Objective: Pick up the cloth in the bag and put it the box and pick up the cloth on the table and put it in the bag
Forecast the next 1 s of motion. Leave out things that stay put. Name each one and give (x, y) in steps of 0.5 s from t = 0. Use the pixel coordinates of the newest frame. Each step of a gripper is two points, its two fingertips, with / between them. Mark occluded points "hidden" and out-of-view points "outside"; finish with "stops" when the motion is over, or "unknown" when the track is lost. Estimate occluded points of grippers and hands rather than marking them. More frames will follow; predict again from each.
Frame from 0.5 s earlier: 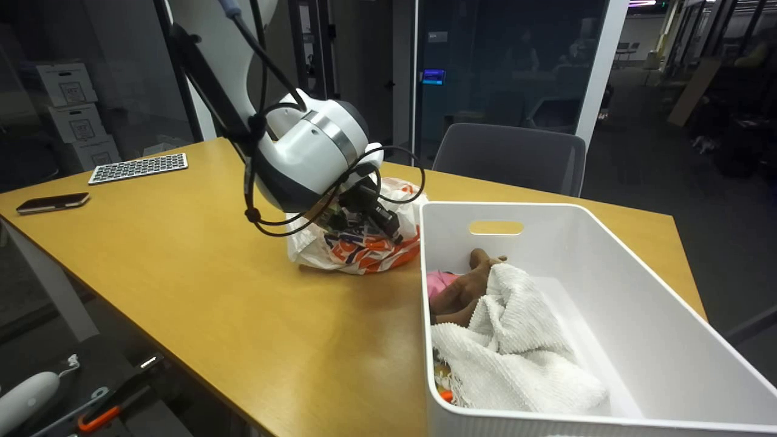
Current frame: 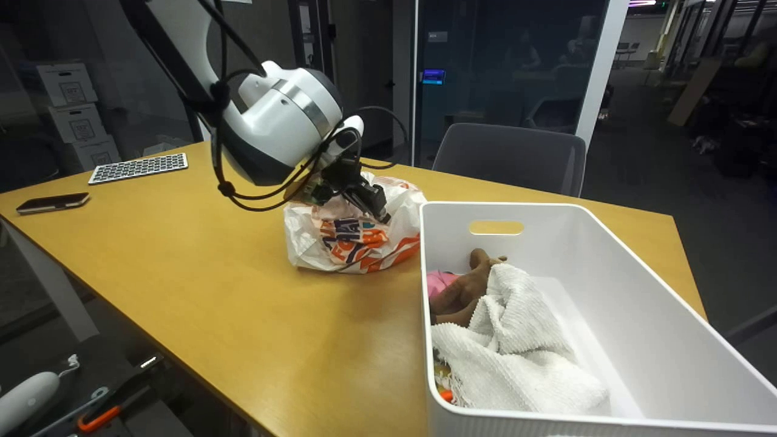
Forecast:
gripper: (386, 220)/(385, 220) (365, 206)/(364, 206) (323, 176)/(316, 175)

